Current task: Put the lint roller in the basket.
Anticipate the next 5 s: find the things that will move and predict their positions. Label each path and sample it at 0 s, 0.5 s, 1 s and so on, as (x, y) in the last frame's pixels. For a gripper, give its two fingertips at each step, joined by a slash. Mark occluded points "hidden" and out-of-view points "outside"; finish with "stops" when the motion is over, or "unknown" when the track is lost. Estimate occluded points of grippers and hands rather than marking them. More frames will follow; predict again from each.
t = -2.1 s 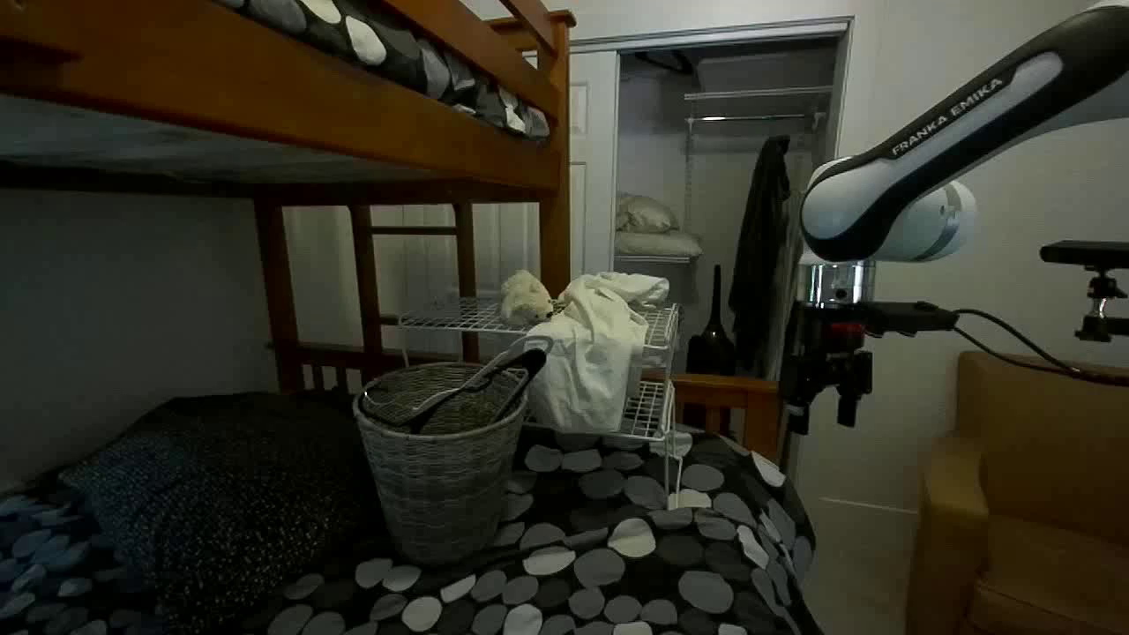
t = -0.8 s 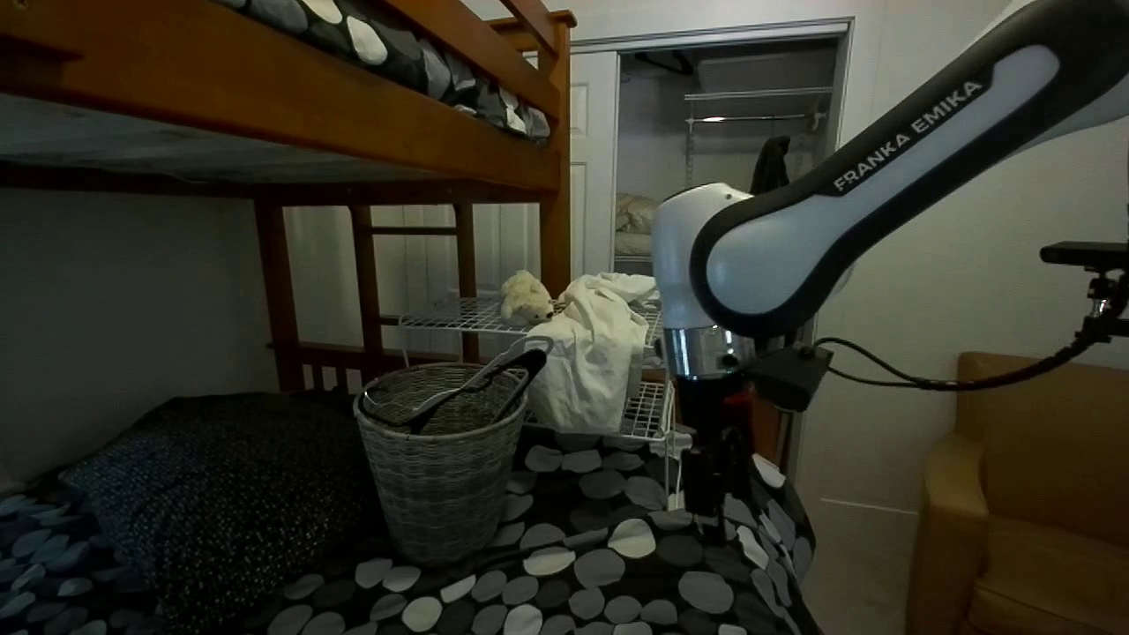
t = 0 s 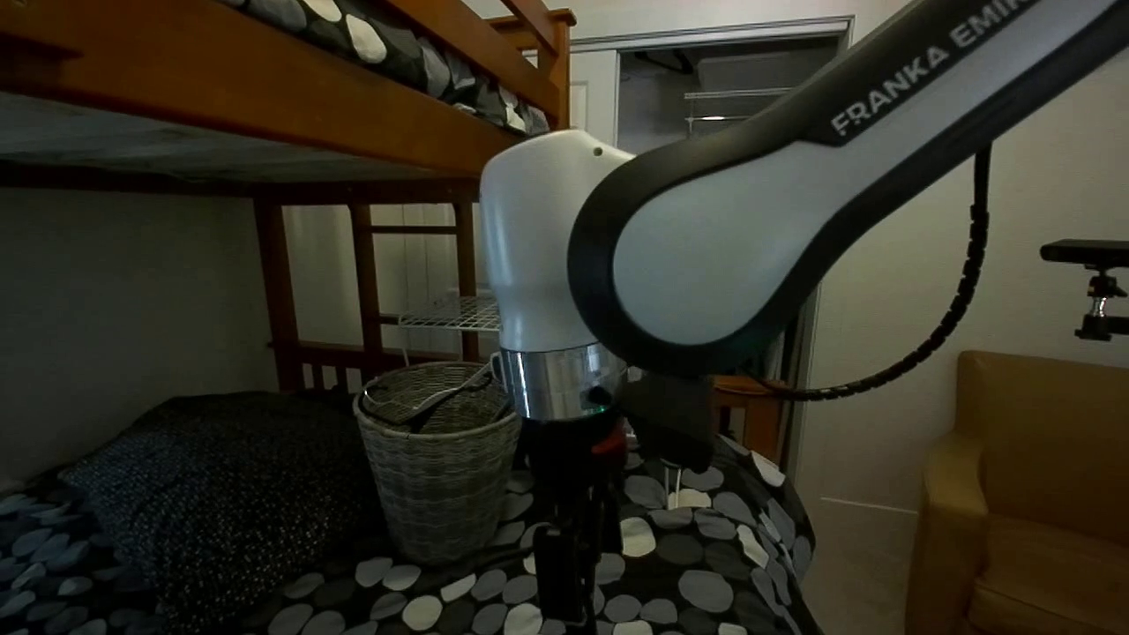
gripper: (608, 550)/(585, 633) (543, 614)/outside outside outside outside outside outside outside outside outside outside

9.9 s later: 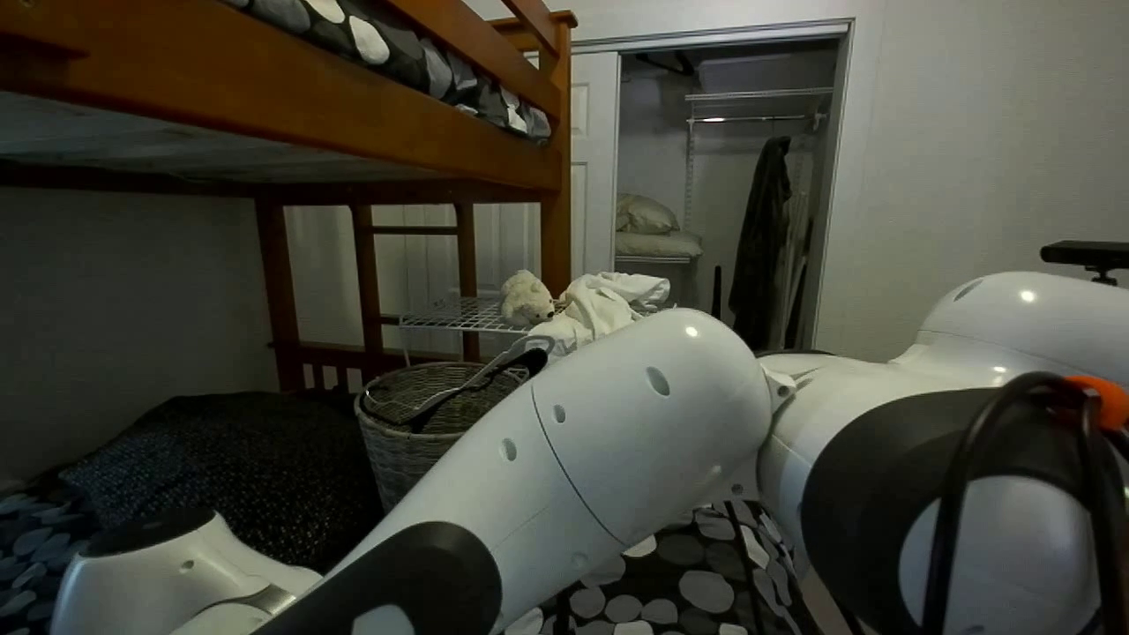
gripper: outside outside outside outside outside (448, 553)/(439, 541) (518, 382)/(506, 377) (515, 313)/(503, 311) (507, 276)/(495, 274) (488, 302)/(476, 300) (493, 321)/(461, 313)

